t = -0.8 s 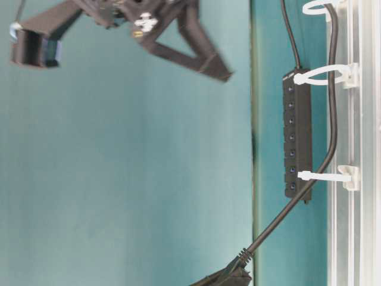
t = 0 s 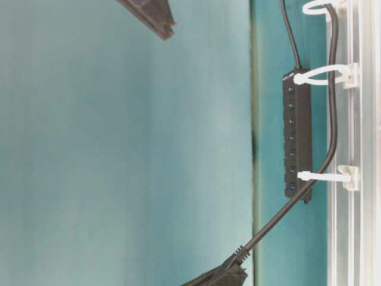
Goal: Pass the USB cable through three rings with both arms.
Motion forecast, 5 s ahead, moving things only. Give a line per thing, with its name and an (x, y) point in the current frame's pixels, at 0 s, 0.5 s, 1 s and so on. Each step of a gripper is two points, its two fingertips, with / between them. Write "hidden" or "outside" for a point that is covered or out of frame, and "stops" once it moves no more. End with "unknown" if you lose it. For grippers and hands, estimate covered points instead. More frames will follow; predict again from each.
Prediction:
left gripper: (166, 39)/(174, 26) (170, 38)/(180, 23) (180, 36)/(191, 21) (183, 37)/(195, 22) (184, 37)/(196, 22) (188, 38)/(201, 23) (192, 38)/(204, 23) (192, 38)/(204, 23) (192, 38)/(205, 23) (201, 38)/(214, 24) (204, 39)/(218, 26)
right gripper: (236, 258)/(245, 272) (235, 258)/(244, 271) (234, 257)/(243, 271) (234, 257)/(242, 270) (233, 256)/(242, 270) (233, 256)/(242, 270) (230, 254)/(239, 268) (230, 254)/(239, 267) (229, 253)/(238, 266) stops

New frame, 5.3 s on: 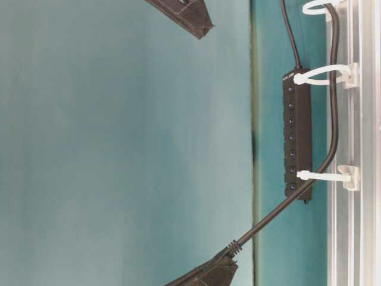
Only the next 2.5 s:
black USB cable: (331, 155) (331, 155) (332, 155) (332, 155) (326, 160) (318, 166)
right gripper: (227, 251)/(236, 264) (226, 250)/(235, 263) (223, 248)/(232, 261) (223, 248)/(232, 261) (203, 253)/(210, 265) (186, 263)/(193, 275)

